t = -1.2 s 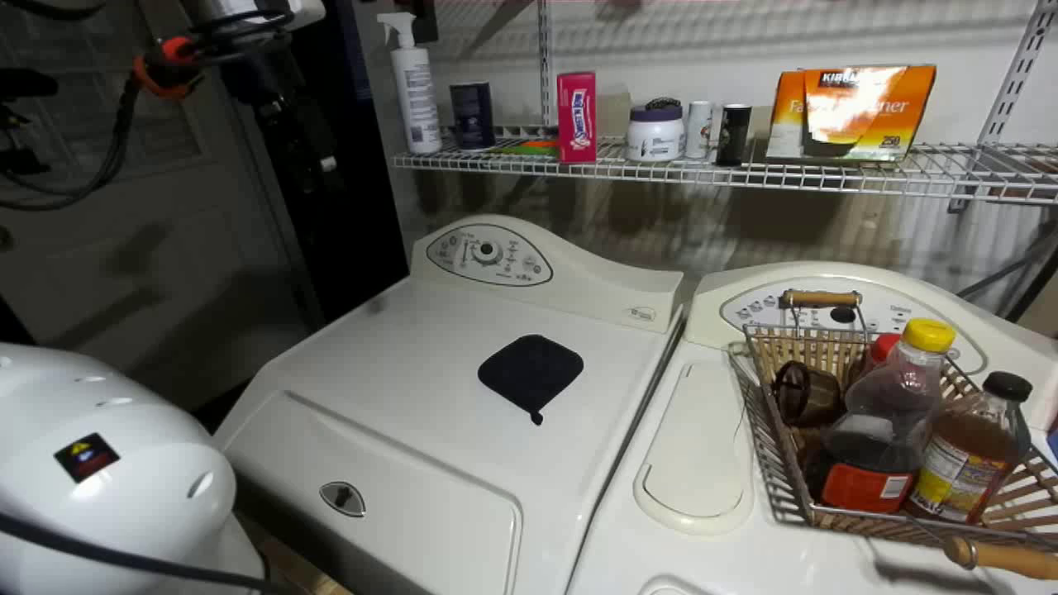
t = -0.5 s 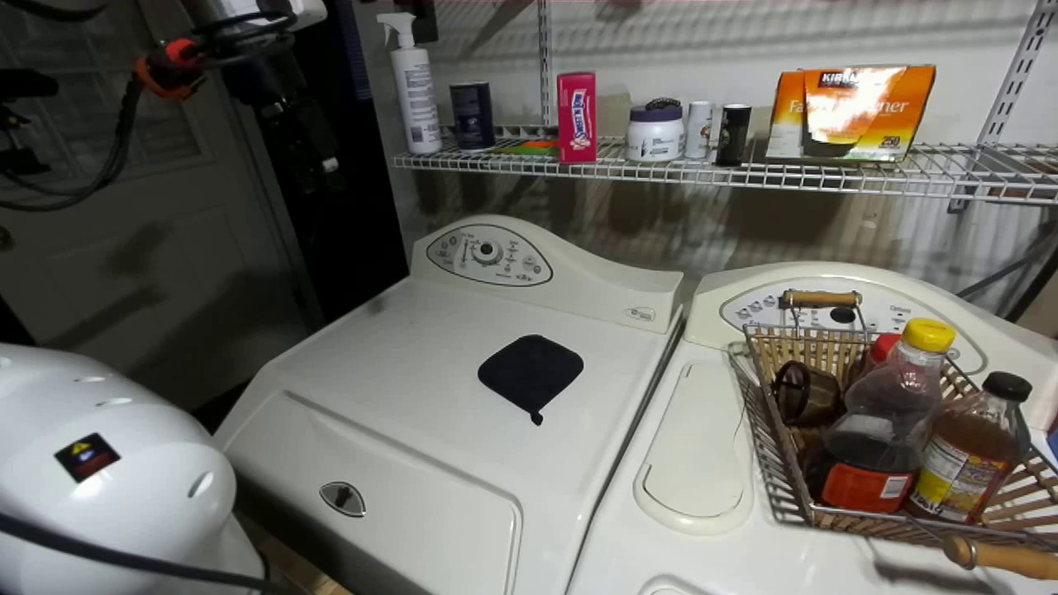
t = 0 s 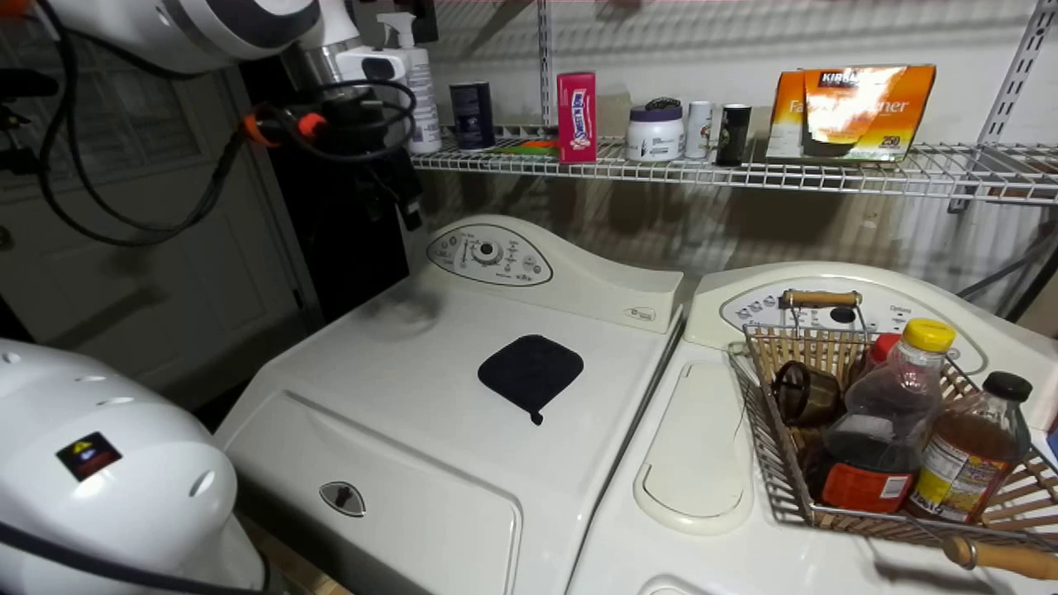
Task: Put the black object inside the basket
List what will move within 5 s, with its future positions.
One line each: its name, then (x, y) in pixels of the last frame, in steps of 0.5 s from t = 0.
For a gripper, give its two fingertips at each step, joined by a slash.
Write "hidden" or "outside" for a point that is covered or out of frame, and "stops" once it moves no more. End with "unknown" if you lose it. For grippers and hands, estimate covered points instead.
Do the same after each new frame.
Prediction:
black pot holder: (531, 374) (531, 374) (531, 374) (531, 374) (531, 374) (531, 374) (531, 374) (530, 370) (519, 369) (518, 295) (520, 266)
gripper: (417, 226)/(382, 217) (478, 284)/(440, 268) (510, 319)/(474, 303) (522, 348)/(487, 330) (529, 365)/(496, 346) (535, 371)/(502, 352) (540, 379)/(509, 360) (531, 371)/(517, 363) (515, 364)/(509, 361) (512, 296)/(507, 294) (515, 259)/(509, 257)

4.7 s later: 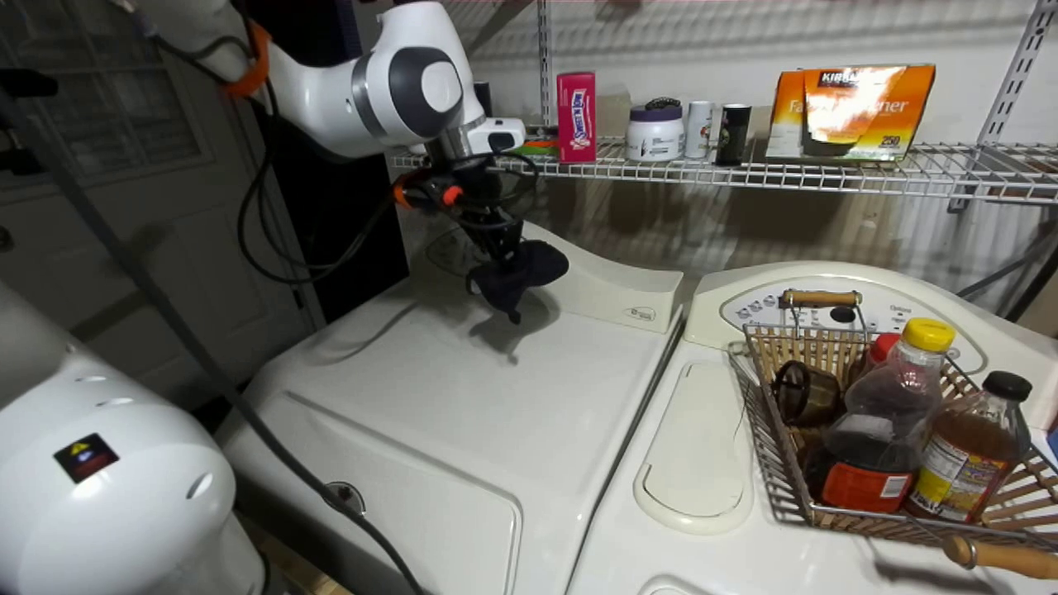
black pot holder: (517, 271) (521, 264) (567, 251) (673, 240) (726, 270) (779, 299) (802, 312) (795, 354) stops
gripper: (511, 271)/(506, 269) (514, 259)/(509, 258) (556, 246)/(551, 244) (668, 238)/(665, 235) (742, 277)/(740, 272) (779, 300)/(780, 296) (785, 307)/(786, 302) (809, 301)/(808, 283) (739, 289)/(728, 278) (655, 274)/(632, 270) (585, 269)/(551, 269)

